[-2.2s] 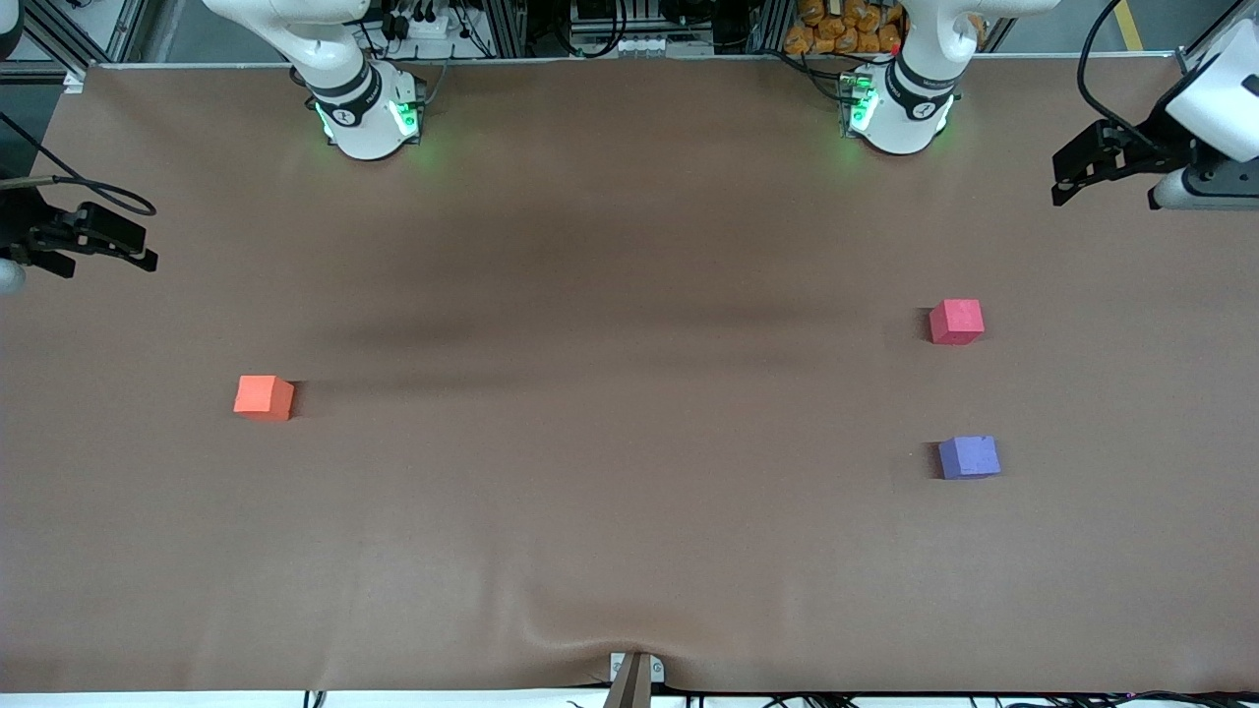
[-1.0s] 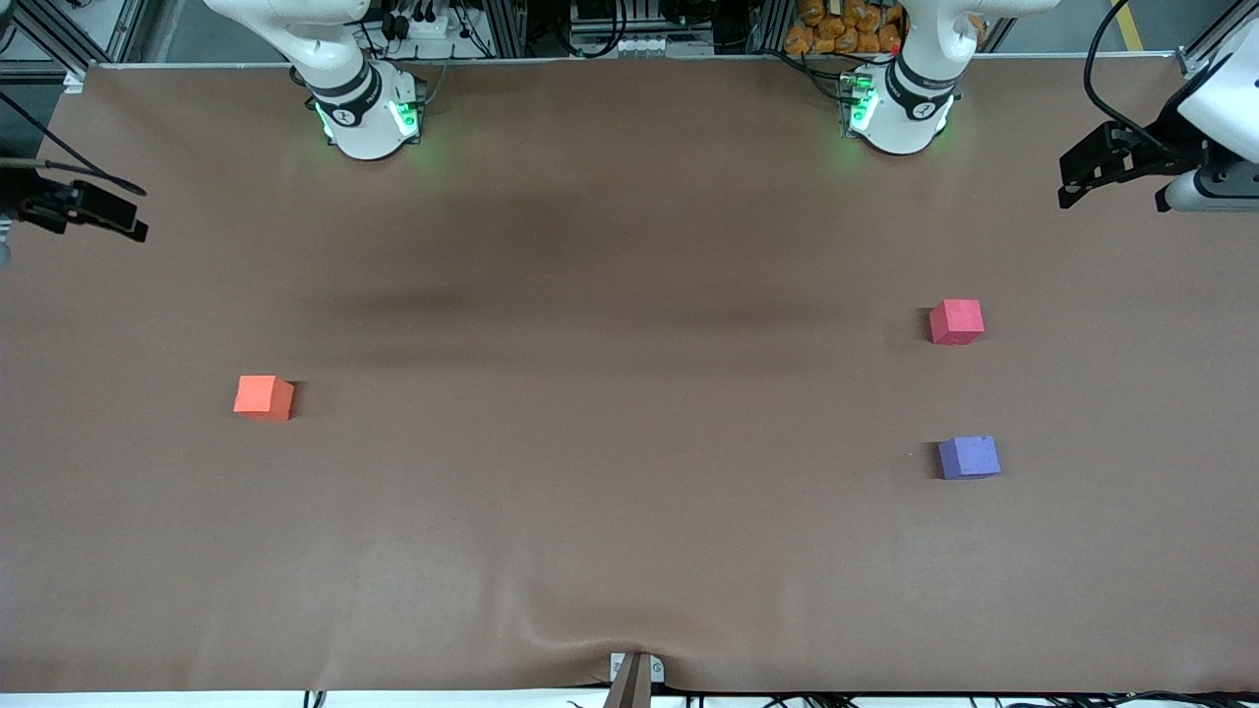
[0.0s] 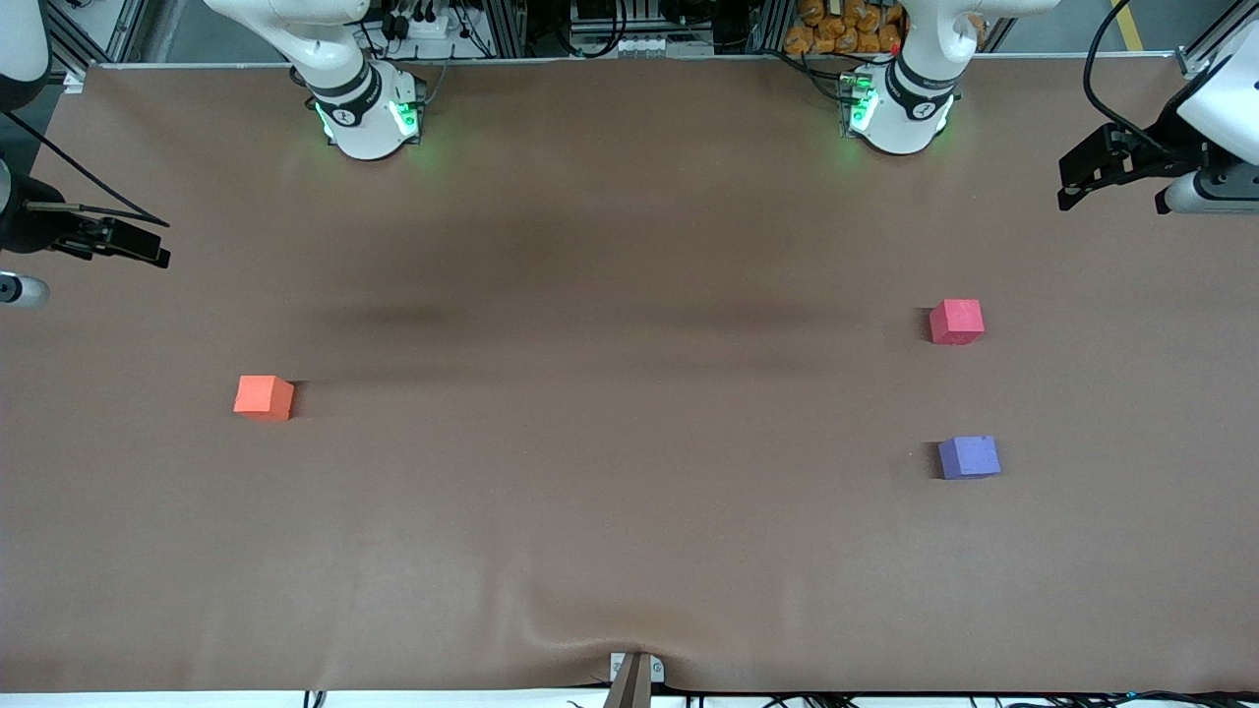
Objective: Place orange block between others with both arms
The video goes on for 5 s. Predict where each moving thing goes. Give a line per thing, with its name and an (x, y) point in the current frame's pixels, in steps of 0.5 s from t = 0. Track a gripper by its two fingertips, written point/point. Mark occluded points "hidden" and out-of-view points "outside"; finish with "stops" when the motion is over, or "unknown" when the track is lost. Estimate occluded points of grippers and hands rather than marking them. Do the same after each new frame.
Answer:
orange block: (264, 397) (264, 397) (264, 397) (264, 397) (264, 397) (264, 397) (264, 397) (263, 399) (290, 401) (384, 388) (492, 361)
robot's left gripper: (1064, 204)/(1154, 206) (1067, 203)/(1156, 205) (1067, 203)/(1157, 204) (1064, 202)/(1154, 204) (1057, 203)/(1147, 206) (1052, 207)/(1142, 211) (1052, 223)/(1140, 226) (1056, 224)/(1145, 227) (1056, 228)/(1145, 231) (1051, 228)/(1140, 231) (1027, 235)/(1114, 240)
robot's right gripper: (95, 253)/(165, 260) (96, 253)/(165, 260) (97, 254)/(167, 261) (133, 323)/(194, 330) (189, 363)/(244, 365) (206, 373)/(260, 372) (225, 389)/(277, 387) (245, 396)/(279, 394) (252, 402)/(284, 398) (366, 387)/(397, 376) (492, 357)/(523, 349)

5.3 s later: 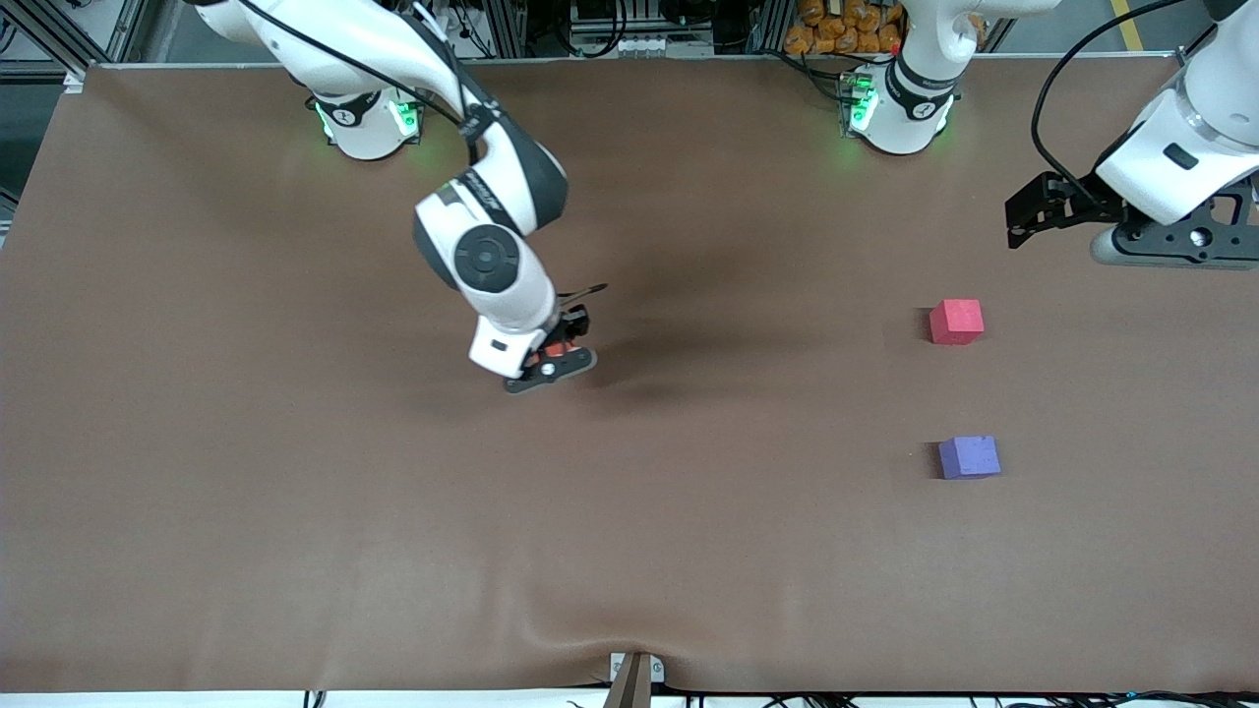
orange block: (557, 344) (595, 358) (611, 368) (624, 370) stops
robot's left gripper: (1014, 242)/(1099, 245) (1010, 243)/(1095, 247) (1010, 238)/(1096, 241) (1004, 235)/(1090, 237) (967, 248)/(1051, 249) (863, 279)/(940, 280) (782, 294)/(852, 299) (673, 319)/(735, 323) (619, 349)/(676, 357) (600, 350)/(652, 358) (599, 361)/(642, 361)
robot's right gripper: (539, 353)/(569, 342) (575, 358)/(604, 351) (595, 365)/(624, 365) (608, 364)/(636, 367) (603, 365)/(644, 369) (590, 368)/(642, 374) (522, 393)/(578, 400) (384, 420)/(441, 426) (222, 406)/(283, 402) (136, 354)/(205, 347) (129, 309)/(204, 306)

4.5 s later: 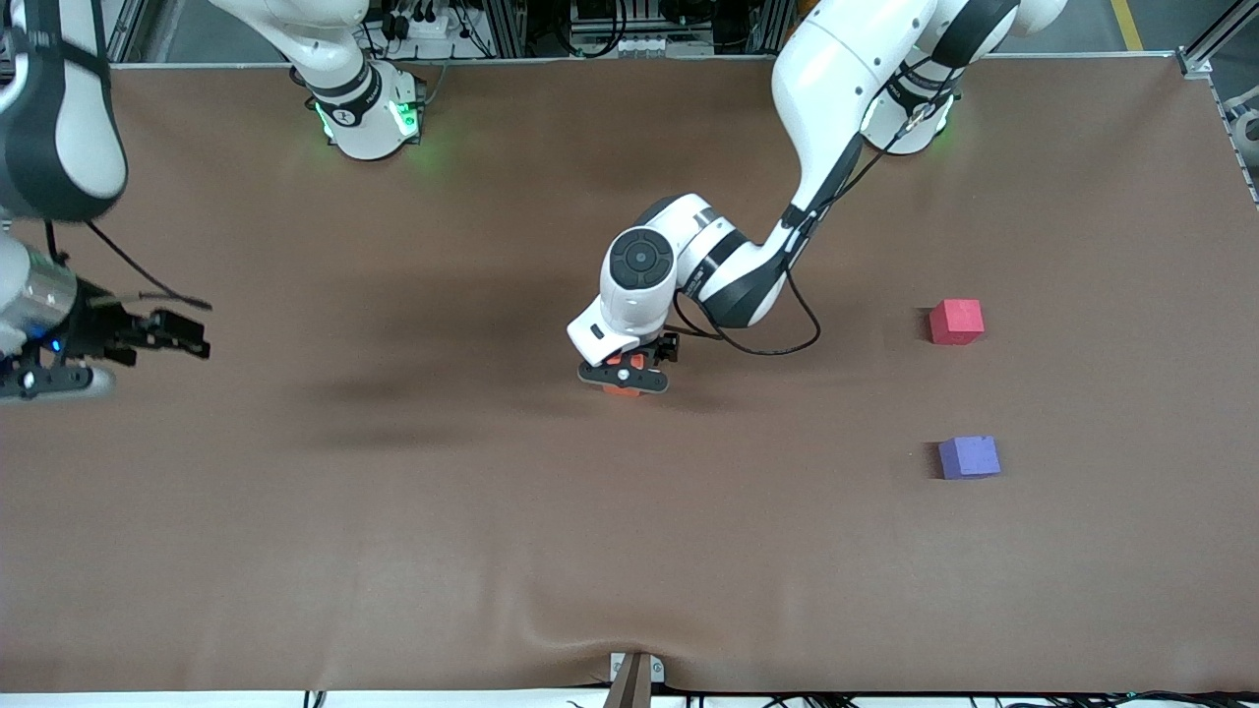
orange block: (624, 370) (624, 370) (624, 370) (633, 408) (767, 424) (844, 414) (919, 403) (980, 393) (968, 393) stops
robot's left gripper: (600, 350)/(653, 358) (599, 361)/(644, 361) (602, 365)/(634, 364) (614, 392)/(644, 390) (740, 413)/(776, 409) (920, 382)/(955, 385) (976, 372)/(1007, 375) (961, 378)/(991, 380) (948, 381)/(975, 381) stops
robot's right gripper: (137, 360)/(205, 353) (147, 313)/(221, 309) (83, 291)/(161, 288) (95, 273)/(166, 274) (59, 254)/(135, 256) (48, 252)/(125, 256) (51, 253)/(128, 256) (50, 253)/(127, 256) (38, 252)/(116, 256) (27, 250)/(106, 256) (15, 249)/(95, 255)

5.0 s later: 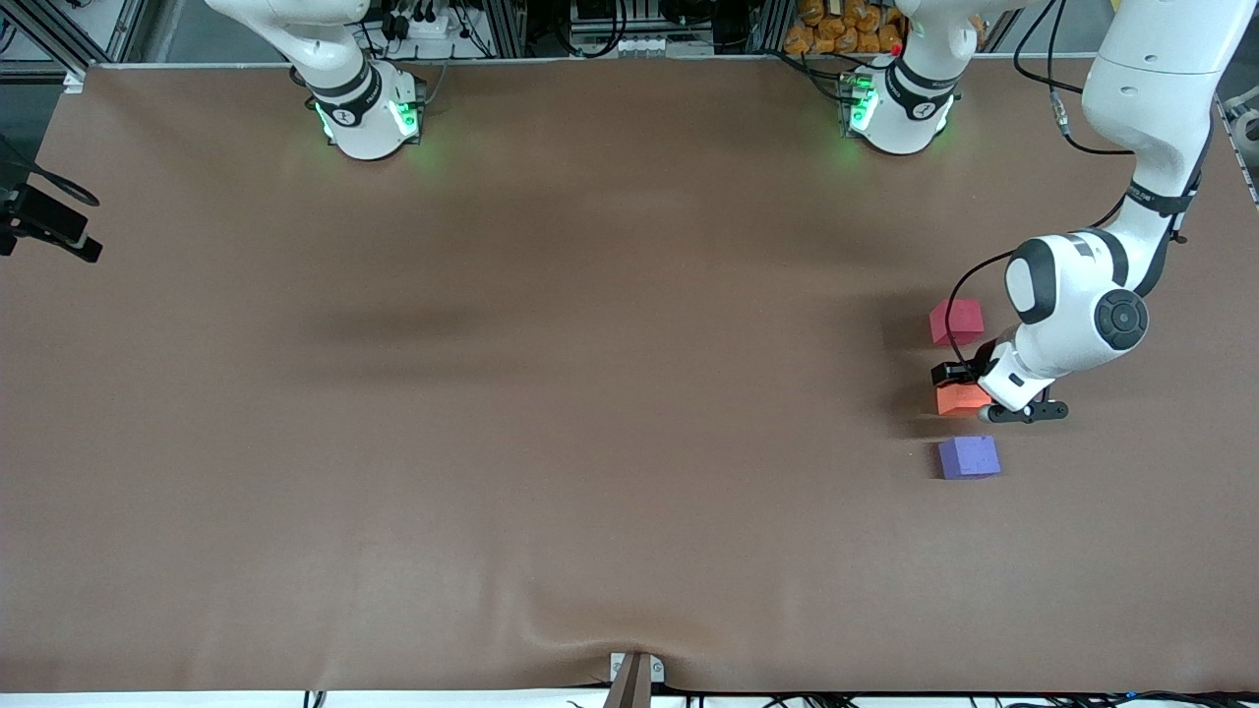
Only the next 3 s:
robot's left gripper: (940, 383)/(966, 381) (938, 396)/(986, 393) (994, 385)/(1053, 385) (1099, 302)/(1176, 304) (1131, 198)/(1221, 203) (1084, 233)/(1168, 233) unknown

